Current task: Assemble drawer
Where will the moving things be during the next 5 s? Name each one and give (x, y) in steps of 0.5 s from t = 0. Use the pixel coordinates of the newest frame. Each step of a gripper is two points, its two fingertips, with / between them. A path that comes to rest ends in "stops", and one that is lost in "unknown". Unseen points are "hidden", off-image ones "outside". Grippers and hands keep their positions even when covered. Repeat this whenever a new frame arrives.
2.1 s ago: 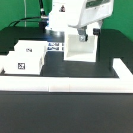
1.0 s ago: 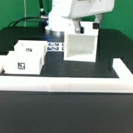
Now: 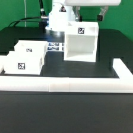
white drawer housing: (81, 42) (81, 42) (81, 42) (81, 42) (81, 42) (82, 42) (82, 45) (81, 56) (82, 56) (81, 55) (84, 54)
gripper: (81, 21)/(99, 20) (87, 21)/(106, 20) (88, 25)/(107, 25) (88, 28)/(105, 28) (95, 28)/(98, 28) (96, 28)/(97, 28) (98, 32)/(99, 32) (98, 39)/(99, 39) (99, 39)/(100, 39) (103, 40)/(105, 40) (104, 40)/(106, 40)

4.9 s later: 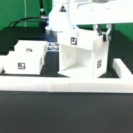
white drawer housing: (83, 54) (91, 53) (97, 55) (100, 58) (103, 59) (106, 59) (108, 59) stops
gripper: (104, 41)/(105, 41) (108, 40)/(109, 40) (111, 43)/(112, 43) (113, 48)/(113, 48) (121, 50)/(121, 50) (118, 49)/(125, 51) (117, 47)/(128, 52) (109, 32)/(126, 34) (98, 34)/(121, 36) (91, 32)/(117, 31) (66, 29)/(89, 27)

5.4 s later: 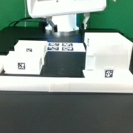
white drawer with knob: (23, 63) (23, 63) (23, 63) (23, 63) (23, 63) (24, 63) (25, 63) (26, 63) (33, 62) (39, 62) (46, 64)
gripper: (57, 31)/(80, 29) (51, 36)/(73, 35) (37, 52)/(58, 51) (35, 55)/(56, 54) (29, 61)/(50, 60) (32, 64)/(52, 63) (40, 63)/(45, 63) (42, 63)/(43, 63) (45, 62)/(47, 62) (52, 60)/(54, 60) (54, 61)/(55, 61)

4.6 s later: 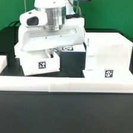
white drawer with knob: (40, 62) (48, 64) (53, 66) (57, 67) (59, 67) (64, 68) (65, 68) (69, 70) (72, 71) (74, 71) (76, 71)
gripper: (52, 60)/(54, 60) (54, 61)/(55, 61) (53, 61)/(53, 61) (51, 62)/(52, 61) (52, 63)/(52, 63) (57, 64)/(57, 63) (58, 64)/(58, 64) (63, 67)/(63, 67) (65, 68)/(65, 67) (67, 67)/(67, 67) (67, 67)/(67, 67)

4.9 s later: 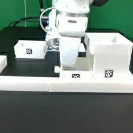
white drawer with knob: (76, 71) (76, 71) (76, 71) (78, 71) (80, 71) (80, 71) (80, 71) (80, 71) (80, 71) (81, 71) (88, 71)
gripper: (67, 67)/(67, 67) (67, 68)/(67, 67) (67, 68)/(67, 68) (68, 68)/(68, 68) (72, 68)/(72, 68) (71, 69)/(72, 65) (68, 60)/(69, 51) (58, 57)/(60, 48) (47, 63)/(48, 53) (58, 67)/(57, 56) (62, 69)/(61, 57)

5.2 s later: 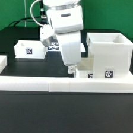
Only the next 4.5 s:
white drawer with knob: (91, 71) (95, 71) (99, 71) (101, 71) stops
gripper: (69, 68)/(66, 57) (83, 69)/(79, 57) (83, 70)/(79, 58) (63, 64)/(61, 53) (41, 41)/(42, 36) (40, 43)/(42, 38) (32, 43)/(44, 39) (30, 42)/(46, 39) (31, 43)/(49, 41) (34, 46)/(51, 45)

